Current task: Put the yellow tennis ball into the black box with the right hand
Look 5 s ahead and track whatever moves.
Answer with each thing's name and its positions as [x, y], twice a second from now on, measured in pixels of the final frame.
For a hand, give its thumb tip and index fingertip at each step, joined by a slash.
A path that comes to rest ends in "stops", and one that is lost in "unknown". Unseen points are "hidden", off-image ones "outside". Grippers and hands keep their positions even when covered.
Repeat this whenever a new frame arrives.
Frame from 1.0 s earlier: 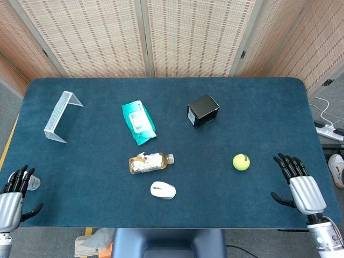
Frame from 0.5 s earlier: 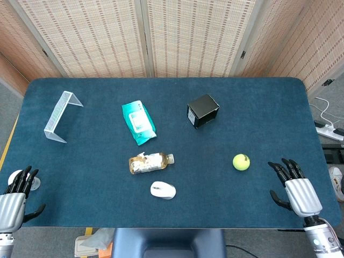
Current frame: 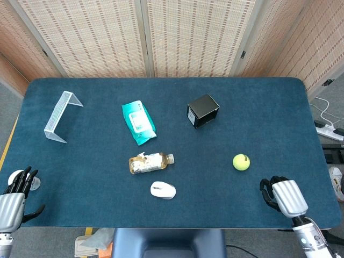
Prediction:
yellow tennis ball: [241, 162] [241, 162] [241, 162] [241, 162] [236, 158] [232, 153] [229, 149] [226, 145] [221, 141] [216, 135] [212, 130]
right robot hand: [263, 190]/[261, 188] [255, 188]/[253, 186] [250, 184]/[248, 183] [245, 176]/[243, 178] [237, 170]/[235, 172] [231, 164]/[230, 167] [228, 158]/[226, 162] [226, 155]/[225, 158] [223, 152]/[221, 154] [217, 146]/[215, 149] [213, 141]/[211, 144]

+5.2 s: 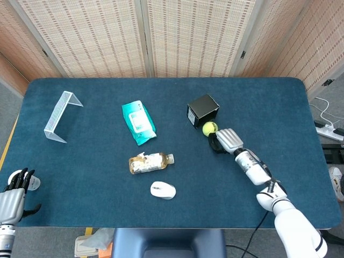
yellow tennis ball: [210, 129] [205, 123] [202, 118] [201, 117] [201, 116] [202, 117] [201, 115] hidden hidden [200, 114] [200, 115]
right robot hand: [211, 140]/[210, 142] [211, 143]/[206, 133] [210, 147]/[204, 125] [208, 149]/[203, 122] [209, 149]/[203, 122] [209, 150]/[204, 122] [208, 149]/[203, 121] [207, 147]/[202, 120] [207, 147]/[203, 119] [210, 151]/[205, 124] [216, 160]/[206, 132]

